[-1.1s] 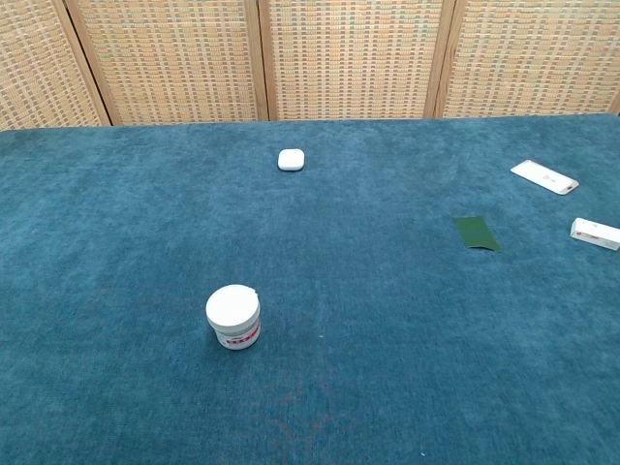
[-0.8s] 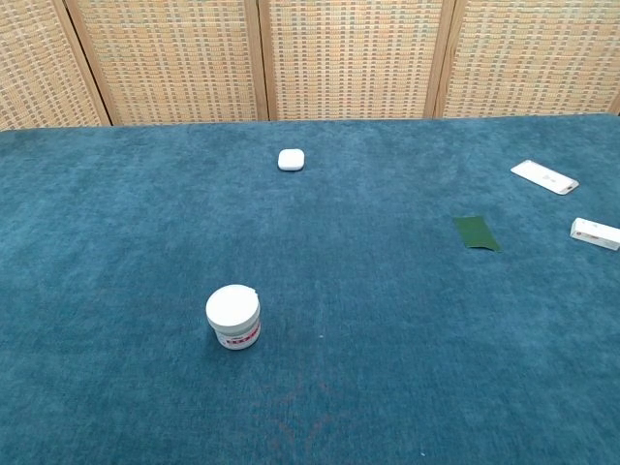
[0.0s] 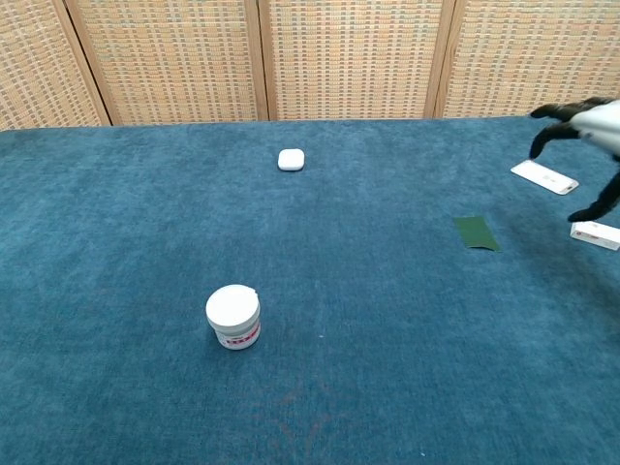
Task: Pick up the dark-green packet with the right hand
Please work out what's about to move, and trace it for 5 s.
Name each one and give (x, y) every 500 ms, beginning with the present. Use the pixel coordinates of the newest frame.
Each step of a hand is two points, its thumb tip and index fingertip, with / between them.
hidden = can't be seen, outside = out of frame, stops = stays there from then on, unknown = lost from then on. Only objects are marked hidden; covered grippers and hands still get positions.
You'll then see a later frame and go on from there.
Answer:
dark-green packet: (477, 233) (477, 233) (477, 233) (477, 233) (477, 232) (476, 231) (475, 229) (474, 227) (475, 201) (477, 158) (491, 83)
five-fingered robot hand: (570, 219)/(532, 157) (491, 243)/(460, 189) (473, 252)/(443, 200) (472, 238)/(449, 187) (473, 224)/(451, 175) (476, 240)/(453, 194) (477, 241)/(457, 203) (476, 238)/(470, 222) (478, 208)/(479, 198) (480, 159)/(482, 150) (495, 82)/(488, 54)

